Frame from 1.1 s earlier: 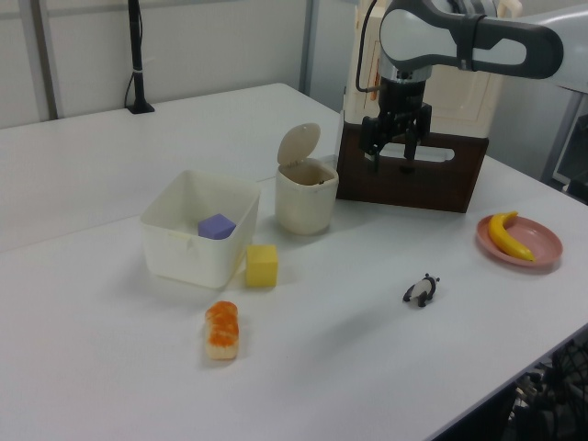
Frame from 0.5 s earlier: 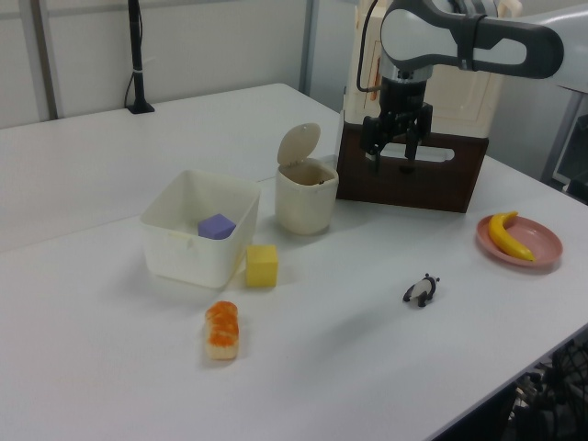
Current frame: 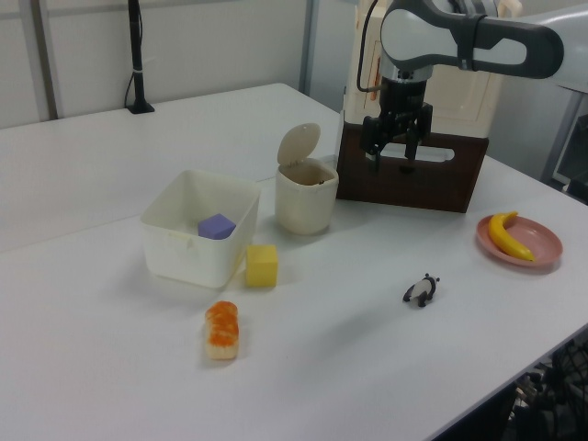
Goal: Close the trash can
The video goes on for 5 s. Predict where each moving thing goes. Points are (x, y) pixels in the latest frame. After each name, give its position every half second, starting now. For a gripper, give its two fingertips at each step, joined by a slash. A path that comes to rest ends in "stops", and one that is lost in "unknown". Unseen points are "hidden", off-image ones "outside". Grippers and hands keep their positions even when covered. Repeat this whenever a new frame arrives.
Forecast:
cream trash can lid: (299, 144) (299, 144) (299, 144) (299, 144) (299, 144) (299, 144) (299, 144) (299, 144) (299, 145) (303, 153) (305, 168)
gripper: (409, 159)/(375, 170) (409, 159)/(375, 170) (401, 166)/(382, 173) (391, 172)/(390, 172) (368, 162)/(368, 162) (339, 126)/(339, 126) (311, 104)/(311, 104) (296, 110)/(296, 110) (298, 120)/(298, 120) (306, 139)/(306, 139) (315, 169)/(315, 169)

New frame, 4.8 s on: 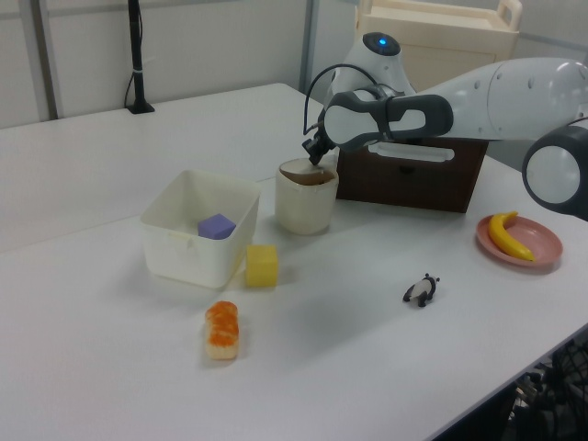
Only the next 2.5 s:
gripper: (314, 161)/(313, 161) (315, 172)/(314, 172) (325, 171)/(325, 171) (357, 160)/(356, 161) (384, 155)/(376, 158) (408, 147)/(374, 159)

